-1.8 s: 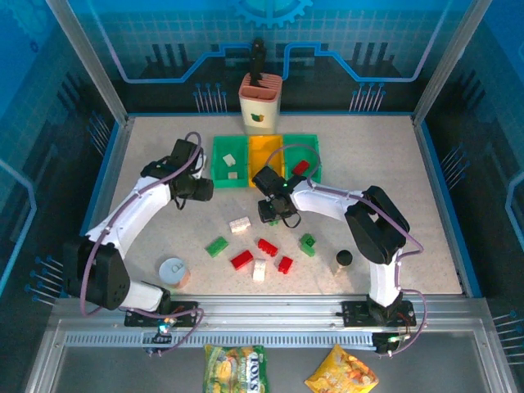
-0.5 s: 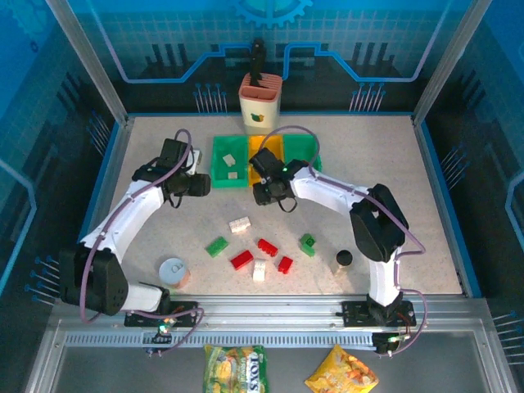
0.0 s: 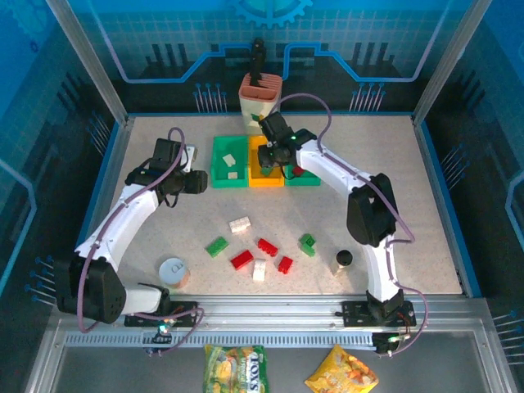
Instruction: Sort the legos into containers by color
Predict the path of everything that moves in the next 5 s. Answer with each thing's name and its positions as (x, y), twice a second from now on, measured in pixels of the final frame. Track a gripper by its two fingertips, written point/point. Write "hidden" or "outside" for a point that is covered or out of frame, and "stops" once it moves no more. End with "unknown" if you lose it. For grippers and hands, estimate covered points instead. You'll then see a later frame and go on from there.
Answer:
robot's right gripper: (264, 160)/(273, 159) (257, 155)/(265, 155) (256, 158)/(267, 157) (257, 156)/(268, 155) (260, 171)/(272, 170) (247, 205)/(261, 200) (230, 227)/(256, 218) (229, 228)/(253, 219) (231, 229)/(251, 221) (233, 228)/(249, 222) (231, 219)/(247, 212)

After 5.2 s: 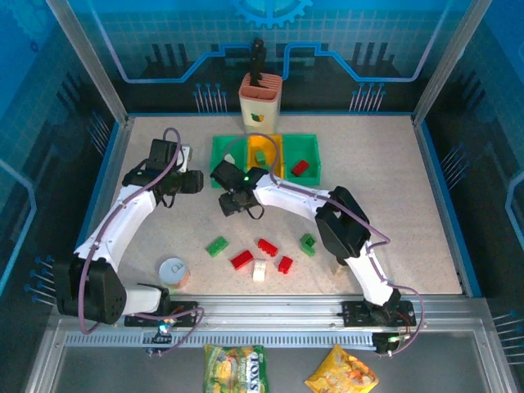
robot's left gripper: (182, 180)/(198, 181) (181, 180)/(197, 180) (180, 179)/(196, 180) (179, 178)/(195, 179) (179, 177)/(195, 178) (178, 178)/(194, 178) (178, 178)/(194, 179) (178, 178)/(194, 179) (171, 177)/(187, 177) stops
robot's right gripper: (230, 208)/(245, 202) (231, 184)/(244, 176) (226, 169)/(234, 156) (222, 172)/(225, 157) (222, 175)/(225, 156) (225, 178)/(228, 158) (231, 196)/(232, 174) (235, 232)/(227, 213) (228, 248)/(217, 231) (224, 254)/(215, 240) (225, 251)/(219, 242)

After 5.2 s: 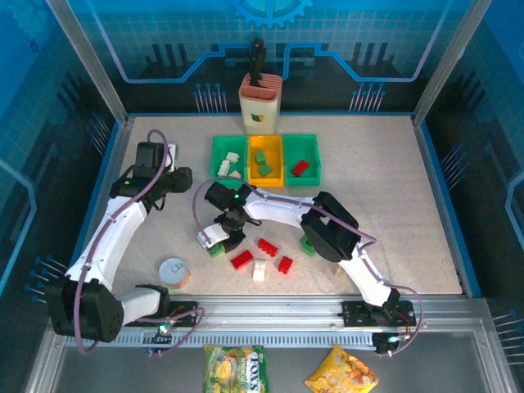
long green lego brick: (217, 247) (222, 243) (250, 221) (267, 203) (267, 187) (264, 174) (261, 173) hidden hidden (269, 174) (269, 174)
robot's right gripper: (224, 250)/(219, 242) (229, 245)/(225, 238) (253, 225)/(251, 217) (274, 207)/(274, 198) (271, 191)/(271, 182) (268, 176)/(268, 167) (264, 178)/(264, 167) (264, 179)/(264, 166) (268, 187)/(268, 173) (268, 213)/(267, 199) (269, 237)/(269, 223)

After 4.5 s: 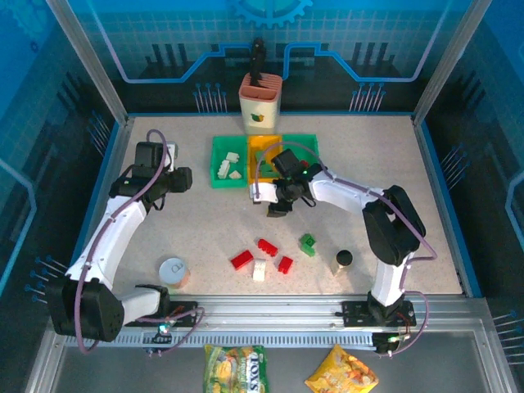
long red lego brick: (268, 247) (268, 247) (268, 247) hidden hidden (269, 250) (270, 250) (270, 251) (269, 249) (269, 242) (269, 235)
robot's right gripper: (268, 212)/(267, 199) (269, 236)/(269, 223) (264, 262)/(271, 246) (268, 259)/(275, 249) (270, 259)/(279, 247) (262, 250)/(276, 240) (268, 252)/(277, 247) (267, 251)/(277, 246) (265, 251)/(276, 246) (267, 249)/(276, 245) (266, 239)/(274, 236)

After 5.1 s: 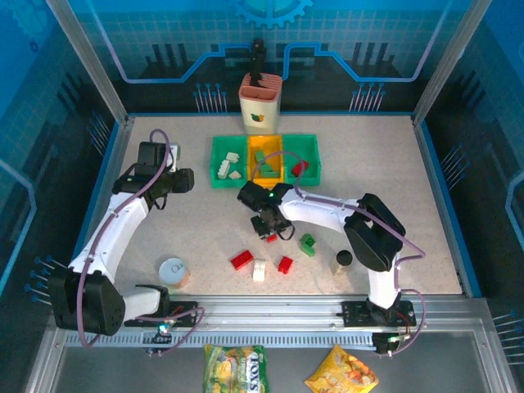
long red lego brick: (269, 233) (282, 200) (295, 166) (294, 158) (292, 157) (291, 157) (291, 157) (296, 158) stops
robot's right gripper: (266, 233)/(273, 230) (278, 188)/(286, 186) (293, 157)/(300, 157) (292, 157)/(299, 159) (289, 153)/(297, 156) (289, 149)/(299, 152) (295, 153)/(305, 156) (303, 163)/(313, 164) (300, 168)/(311, 166) (295, 207)/(305, 202) (291, 254)/(301, 245)

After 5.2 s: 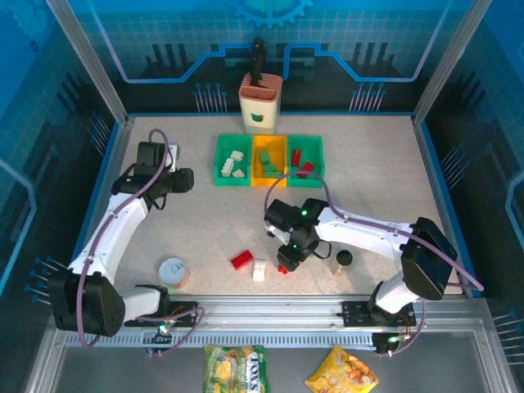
robot's right gripper: (290, 264)/(301, 253) (280, 269)/(292, 253) (278, 274)/(290, 258) (281, 275)/(291, 260) (282, 274)/(291, 261) (284, 273)/(290, 262) (285, 252)/(294, 244) (289, 207)/(300, 202) (299, 174)/(310, 172) (301, 156)/(311, 155) (299, 152)/(312, 150)

